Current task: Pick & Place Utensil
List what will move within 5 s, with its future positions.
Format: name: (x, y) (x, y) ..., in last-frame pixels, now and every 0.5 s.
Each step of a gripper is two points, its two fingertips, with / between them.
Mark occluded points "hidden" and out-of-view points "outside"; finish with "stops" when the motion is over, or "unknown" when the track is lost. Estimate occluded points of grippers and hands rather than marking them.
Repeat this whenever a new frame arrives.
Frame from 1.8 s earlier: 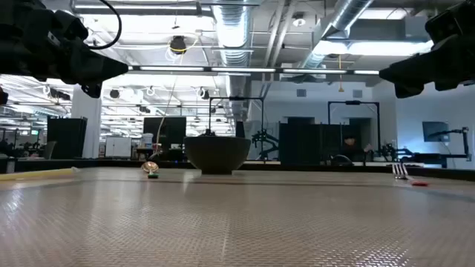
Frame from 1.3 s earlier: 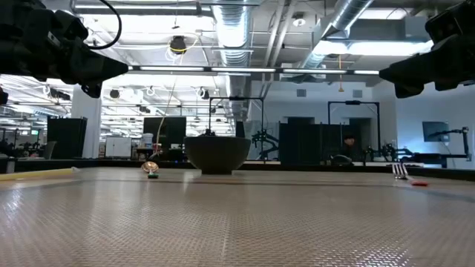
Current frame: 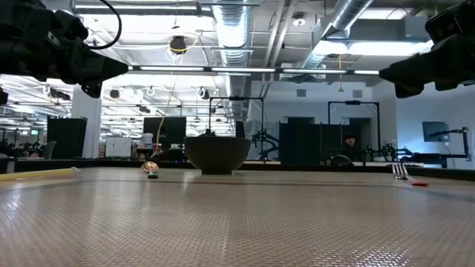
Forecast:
dark ribbed bowl: (217, 154) (217, 154) (217, 154) (217, 154) (217, 154) (217, 154) (217, 154) (217, 154) (217, 154) (211, 152) (209, 115)
robot's left gripper: (127, 69)/(126, 68) (127, 69)/(126, 68) (127, 69)/(126, 68) (127, 69)/(126, 68) (127, 68)/(126, 68) (128, 54)/(127, 54) (147, 29)/(145, 25) (202, 95)/(203, 92) (207, 134)/(208, 135) (207, 140)/(207, 141) (212, 115)/(212, 115)

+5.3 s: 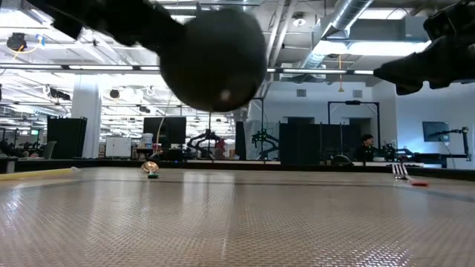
dark ribbed bowl: (214, 61) (208, 71) (210, 90) (211, 109) (213, 128) (224, 132) stops
robot's left gripper: (182, 29)/(181, 29) (158, 19)/(156, 18) (172, 78)/(170, 77) (157, 72)/(149, 68) (179, 50)/(150, 28) outside outside (190, 18)/(185, 9) stops
robot's right gripper: (379, 70)/(372, 74) (377, 55)/(371, 63) (377, 46)/(371, 55) (373, 38)/(368, 47) (372, 40)/(368, 50) (371, 52)/(367, 62) (384, 4)/(375, 17) outside outside/(438, 9) (420, 103)/(432, 105) (399, 163)/(414, 166)

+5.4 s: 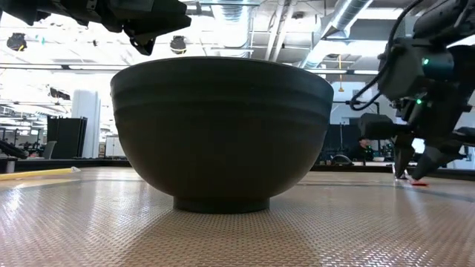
orange-handled fork: (408, 176) (383, 160) (359, 145) (350, 71) (338, 15) (335, 32) (323, 55) (325, 71) (327, 79) (328, 91) (328, 93)
robot's left gripper: (190, 20)/(185, 10) (190, 20)/(185, 10) (190, 20)/(185, 10) (190, 20)/(185, 10) (190, 20)/(185, 10) (192, 20)/(188, 11) (191, 17)/(186, 7) (161, 45)/(159, 44) (163, 91)/(162, 91) (162, 94)/(161, 94) (168, 80)/(168, 80)
robot's right gripper: (395, 176)/(409, 179) (396, 179)/(397, 180) (377, 167)/(378, 167) (319, 75)/(319, 75) (329, 16)/(329, 17) (319, 43)/(319, 44) (281, 82)/(282, 84) (281, 96)/(282, 98) (290, 98)/(292, 101) (288, 93)/(293, 103) (255, 43)/(258, 54)

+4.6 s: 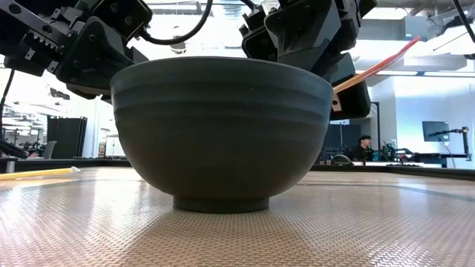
green-handled spoon: hidden hidden hidden hidden hidden hidden (145, 172) (144, 173) (147, 159) (163, 88) (168, 33)
robot's left gripper: (162, 94)/(161, 94) (188, 61)/(187, 61) (171, 90)/(172, 89) (151, 155)/(157, 155) (150, 173)/(156, 173) (152, 174)/(152, 174) (154, 173)/(154, 173) (157, 170)/(162, 169) (156, 179)/(159, 179) (167, 148)/(167, 148) (179, 15)/(179, 15)
robot's right gripper: (287, 93)/(292, 103) (259, 27)/(261, 38) outside (289, 53)/(289, 53) (287, 59)/(287, 59) stops

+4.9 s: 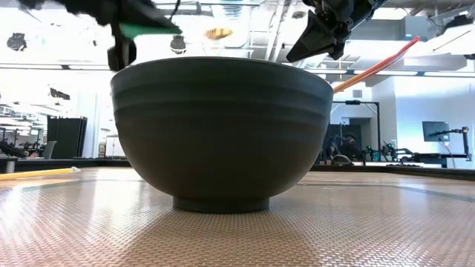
green-handled spoon: (175, 32) (137, 36) (140, 63) (134, 70) (132, 72) stops
robot's left gripper: (181, 33)/(181, 33) (125, 32)/(125, 32) (152, 86)/(153, 85) (156, 95)/(165, 88) (157, 96)/(168, 86) outside outside outside outside outside outside
robot's right gripper: (287, 59)/(287, 59) (287, 58)/(287, 58) (286, 58)/(286, 58) (286, 58)/(286, 58) (286, 58)/(286, 58) (282, 46)/(282, 46) (288, 6)/(288, 6) (385, 26)/(385, 26) outside outside outside

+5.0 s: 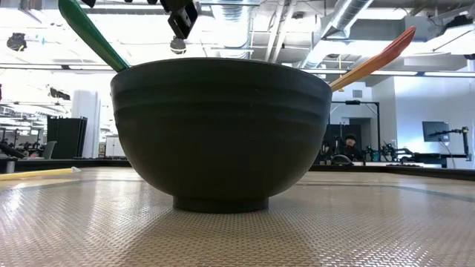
white ribbed cup: hidden hidden hidden hidden (389, 110) (375, 119) (378, 132) (379, 138) stops
robot's left gripper: outside outside outside outside outside outside outside outside outside (183, 22)/(181, 16) (143, 88)/(144, 86)
robot's right gripper: outside outside outside outside (372, 81)/(372, 82) (376, 87)/(376, 88) (386, 108)/(386, 109) (367, 95)/(369, 98) (335, 3)/(335, 12) outside (328, 26)/(326, 31)

